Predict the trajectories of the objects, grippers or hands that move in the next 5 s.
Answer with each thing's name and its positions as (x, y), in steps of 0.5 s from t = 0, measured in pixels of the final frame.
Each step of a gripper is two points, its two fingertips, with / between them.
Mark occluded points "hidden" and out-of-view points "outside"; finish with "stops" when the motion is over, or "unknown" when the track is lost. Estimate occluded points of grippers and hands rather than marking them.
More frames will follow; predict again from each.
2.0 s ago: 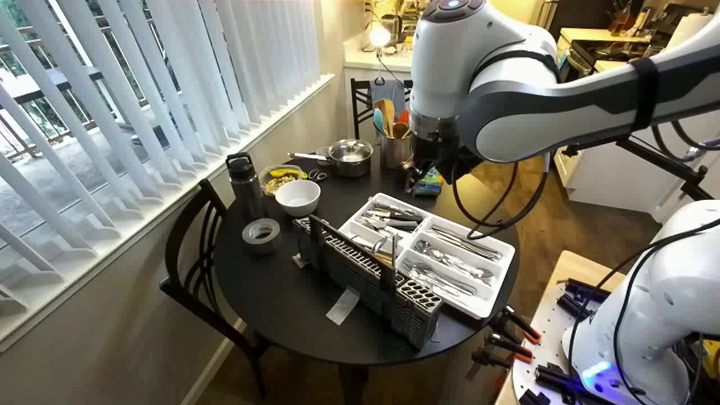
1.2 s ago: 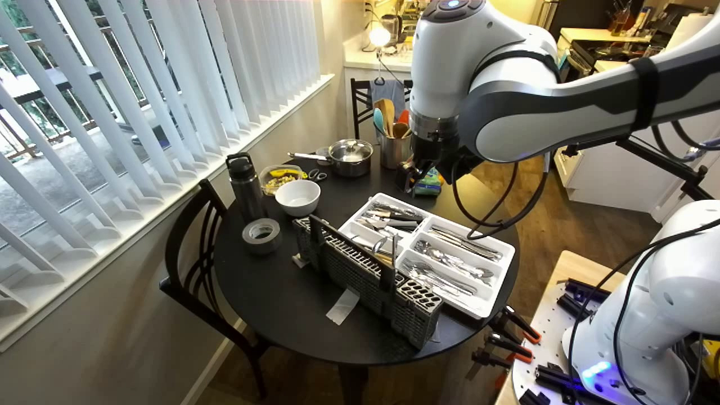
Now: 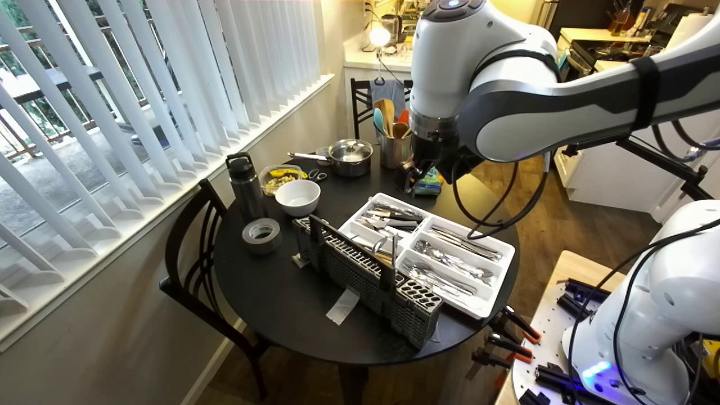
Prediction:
gripper: (442, 172)/(411, 193) (446, 155)/(415, 171) (451, 146)/(419, 156) (449, 154)/(418, 163) (447, 157)/(415, 161) (459, 151)/(425, 143) (452, 175)/(416, 164) (444, 196)/(409, 184) (428, 231)/(393, 221) (412, 240)/(377, 229) (400, 249)/(376, 241)

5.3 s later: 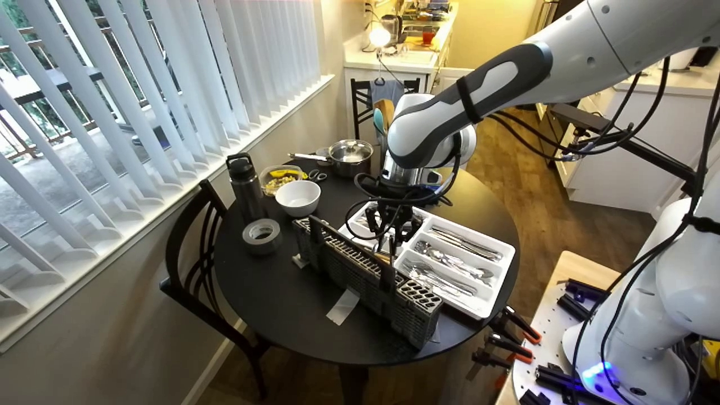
gripper: (394, 254)/(380, 249) (394, 254)/(390, 253) (394, 252)/(389, 251) (395, 245)/(390, 244) (403, 235)/(399, 233) (400, 228)/(395, 226) (410, 229)/(388, 221) (433, 224)/(396, 216) (427, 227)/(392, 221) (418, 233)/(383, 228) (409, 237)/(375, 231)

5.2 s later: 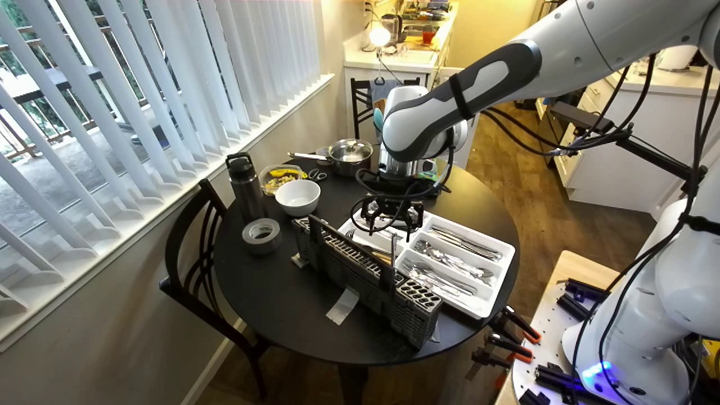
gripper: (407, 241)/(374, 234) (398, 246)/(379, 243) (394, 248)/(390, 247) (394, 247)/(390, 246) (394, 242)/(390, 241) (401, 236)/(397, 235) (400, 237)/(397, 236) (397, 235)/(393, 234) (406, 230)/(402, 229) (402, 236)/(398, 235) (404, 240)/(382, 237)

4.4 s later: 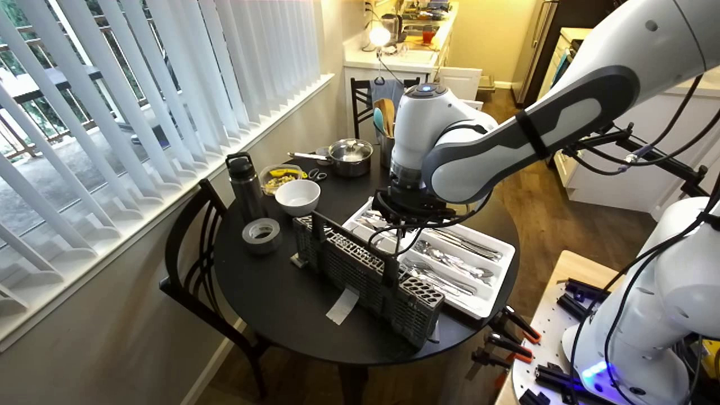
silver table knife: (396, 261) (393, 266) (393, 267) (393, 267) (393, 267) (391, 267) (389, 267) (391, 264) (394, 256) (397, 243) (399, 231)
gripper: (403, 235)/(399, 234) (402, 240)/(384, 237) (410, 235)/(377, 230) (412, 236)/(382, 232) (403, 238)/(390, 236) (398, 239)/(395, 239) (394, 241)/(391, 240) (402, 238)/(399, 237) (399, 237)/(397, 236) (401, 230)/(398, 229) (409, 208)/(407, 206)

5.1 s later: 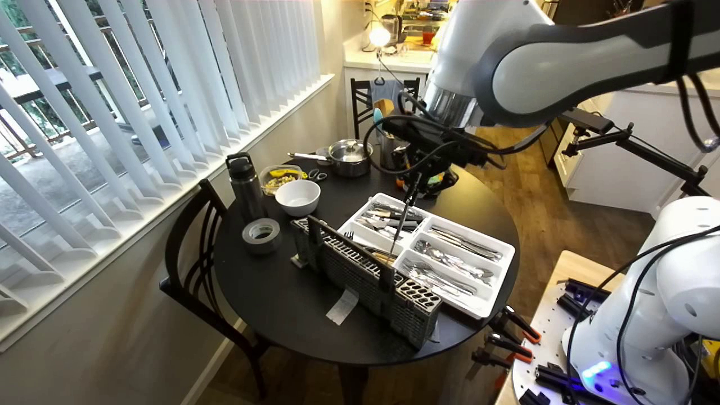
silver table knife: (399, 230) (410, 205) (461, 174) (478, 171) (480, 186) (483, 202) (491, 208) (492, 211) (483, 216) (476, 221) (469, 232)
gripper: (411, 204)/(408, 202) (424, 176)/(421, 175) (478, 142)/(475, 141) (489, 137)/(486, 136) (481, 160)/(478, 160) (479, 176)/(477, 176) (484, 181)/(482, 181) (483, 187)/(481, 188) (474, 188)/(472, 189) (466, 197)/(464, 198) (469, 203)/(463, 205)

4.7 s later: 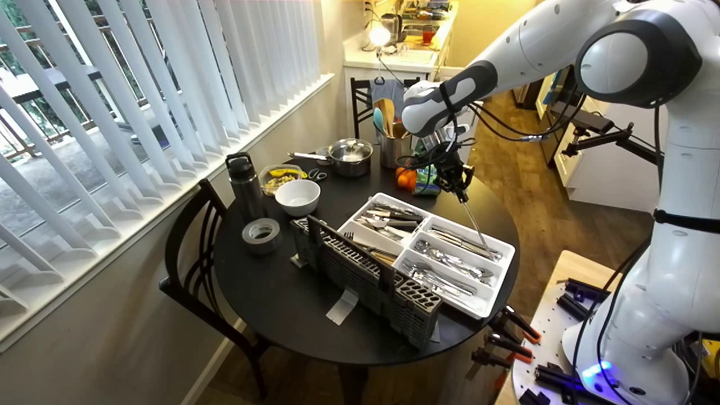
silver table knife: (475, 224) (464, 239) stops
gripper: (467, 201)/(465, 201) (471, 201)/(460, 204) (466, 182)/(443, 185) (450, 170)/(418, 170) (437, 172)/(403, 169) (411, 184)/(380, 169) (413, 194)/(384, 178) (410, 197)/(384, 177) (405, 225)/(386, 196) (408, 236)/(390, 208) (395, 256)/(376, 228)

